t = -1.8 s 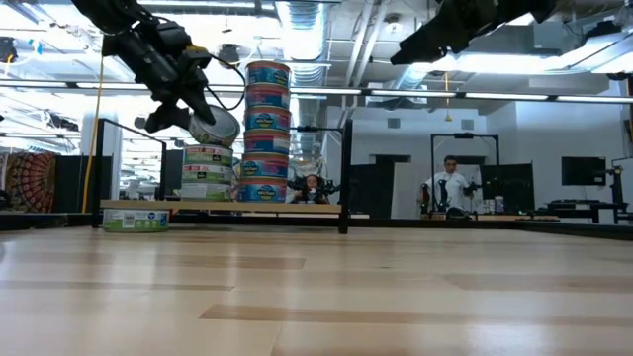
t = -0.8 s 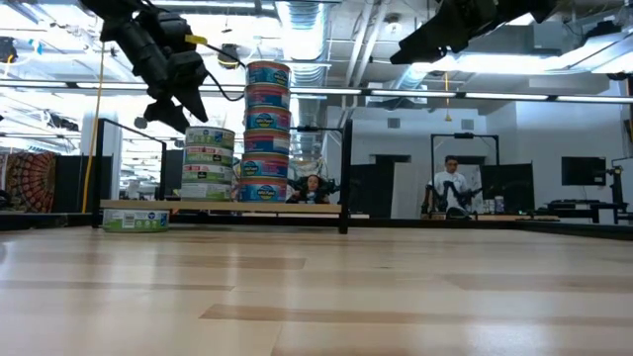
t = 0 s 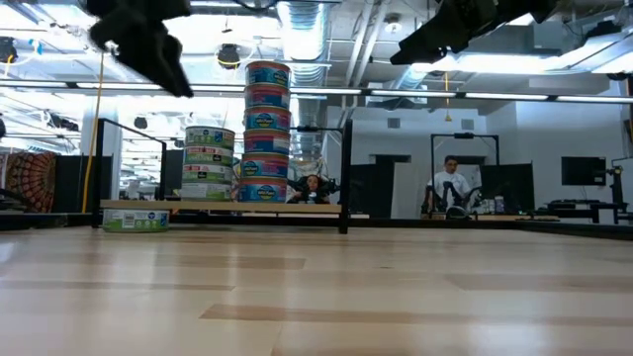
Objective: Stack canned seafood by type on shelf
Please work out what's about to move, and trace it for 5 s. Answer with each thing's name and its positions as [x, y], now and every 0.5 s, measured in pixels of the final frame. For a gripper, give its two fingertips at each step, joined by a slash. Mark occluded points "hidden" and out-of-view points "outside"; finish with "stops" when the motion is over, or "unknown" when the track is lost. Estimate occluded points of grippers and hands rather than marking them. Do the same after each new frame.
green-label tuna can: [136, 221] [136, 221] [136, 221] [136, 221] [136, 221] [136, 221] [136, 221] [139, 221] [144, 208] [163, 201] [170, 201]
robot's left gripper: [193, 94]/[184, 94] [148, 163]/[126, 179] [119, 204]/[103, 221] [139, 204]/[132, 213] [153, 195]/[152, 203] [158, 190]/[155, 201] [132, 203]/[131, 216] [126, 220]/[120, 228] [117, 229]/[117, 229] [126, 210]/[126, 210] [203, 155]/[196, 154]
robot's right gripper: [398, 48]/[390, 62] [397, 47]/[390, 62] [400, 23]/[388, 45] [400, 9]/[387, 33] stops

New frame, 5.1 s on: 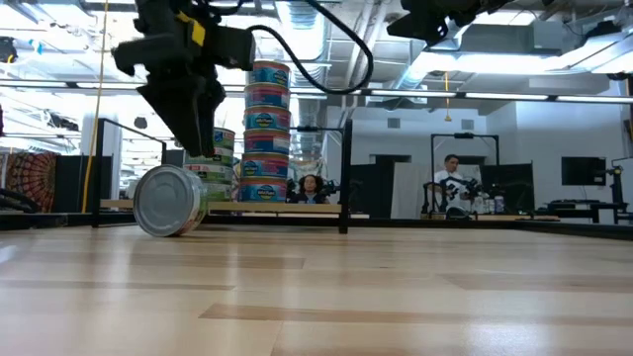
green-label tuna can: [170, 201] [154, 201] [143, 202] [162, 133] [202, 82] [217, 78] [214, 102] [213, 110] [212, 114] [211, 118] [211, 120]
robot's left gripper: [207, 157]/[195, 157] [184, 172]/[157, 173] [153, 191]/[132, 192] [157, 134]/[152, 128] [212, 61]/[214, 49] [208, 79]/[212, 69] [204, 106]/[210, 95] [205, 114]/[212, 100] [196, 123]/[207, 102] [197, 112]/[209, 96] [192, 60]/[188, 51]
robot's right gripper: [400, 7]/[386, 32] [401, 9]/[387, 33] [401, 9]/[387, 32] [399, 18]/[386, 39] stops

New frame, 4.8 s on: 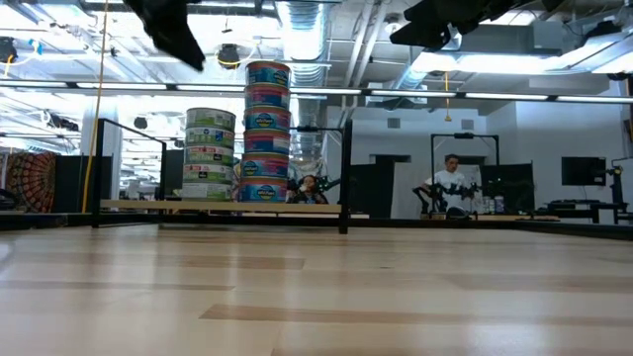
green-label tuna can: hidden hidden hidden hidden [154, 227] [285, 230] [286, 230] [284, 230] [287, 227] [308, 210] [317, 204]
robot's left gripper: [202, 75]/[204, 67] [126, 98]/[105, 88] outside outside [217, 160]/[194, 187] [282, 69]/[279, 54] [268, 104]/[272, 89] [253, 128]/[257, 120] [250, 132]/[255, 122] [246, 138]/[246, 125] [237, 147]/[235, 134]
robot's right gripper: [403, 19]/[390, 40] [399, 23]/[389, 45] [404, 7]/[390, 35] outside/[391, 24] outside/[392, 26] [419, 62]/[410, 90] [331, 172]/[350, 186] [301, 209]/[324, 217] [320, 232]/[323, 233] [340, 241]/[340, 241] [365, 188]/[367, 189]

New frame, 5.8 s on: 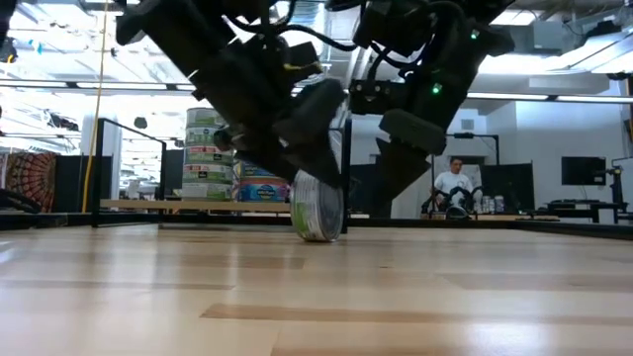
green-label tuna can: [318, 204] [312, 199] [253, 131] [195, 63] [184, 46] [203, 66] [217, 82] [214, 86] [212, 89] [213, 89] [217, 92]
robot's left gripper: [301, 183]/[335, 187] [293, 202]/[321, 210] [287, 155]/[296, 158] [192, 70]/[198, 65] [179, 50]/[188, 41] [203, 75]/[213, 66] [211, 85]/[221, 77] [209, 89]/[223, 77] [208, 92]/[217, 84] [211, 93]/[219, 83] [216, 97]/[223, 86]
robot's right gripper: [368, 210]/[375, 205] [389, 197]/[392, 191] [416, 150]/[416, 153] [414, 129]/[412, 136] [405, 129]/[404, 134] [406, 125]/[404, 132] stops

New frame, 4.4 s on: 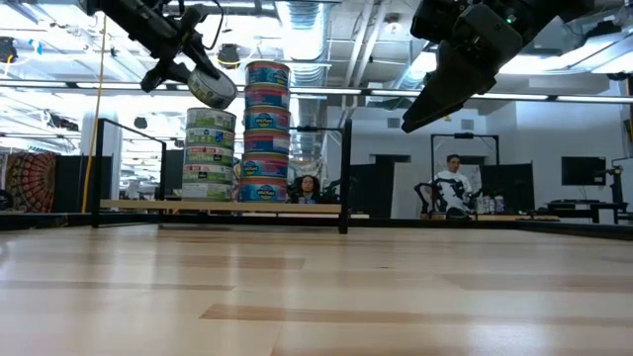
green-label tuna can: [212, 88] [216, 92] [218, 95] [212, 102] stops
robot's left gripper: [210, 90]/[218, 80] [216, 96]/[224, 85] [210, 103]/[222, 89] [196, 110]/[213, 96] [201, 41]/[209, 25] [189, 30]/outside [184, 26]/outside [176, 47]/[149, 14] [169, 45]/[134, 11] [145, 41]/[99, 1] [143, 54]/[96, 22]
robot's right gripper: [403, 122]/[401, 130] [403, 122]/[401, 130] [403, 122]/[401, 130] [403, 122]/[401, 130] [411, 61]/[407, 77] [424, 19]/[419, 41] [461, 23]/[452, 45] [495, 1]/[481, 24] [530, 5]/[512, 28] [523, 16]/[506, 37] [504, 71]/[492, 88]

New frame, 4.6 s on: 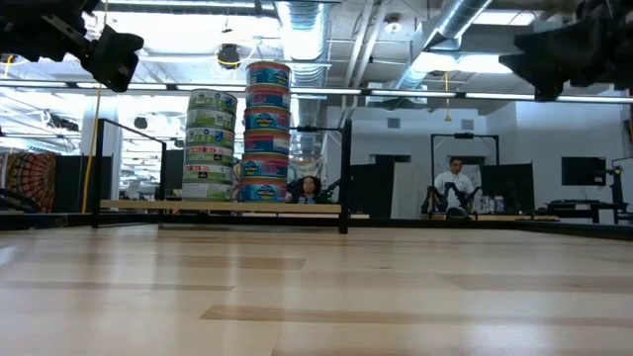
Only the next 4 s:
robot's left gripper: [139, 42]/[89, 1] [145, 66]/[97, 40] [160, 90]/[126, 74] [151, 132]/[115, 122] stops
robot's right gripper: [517, 31]/[501, 50] [505, 72]/[492, 90] [504, 82]/[492, 98] stops

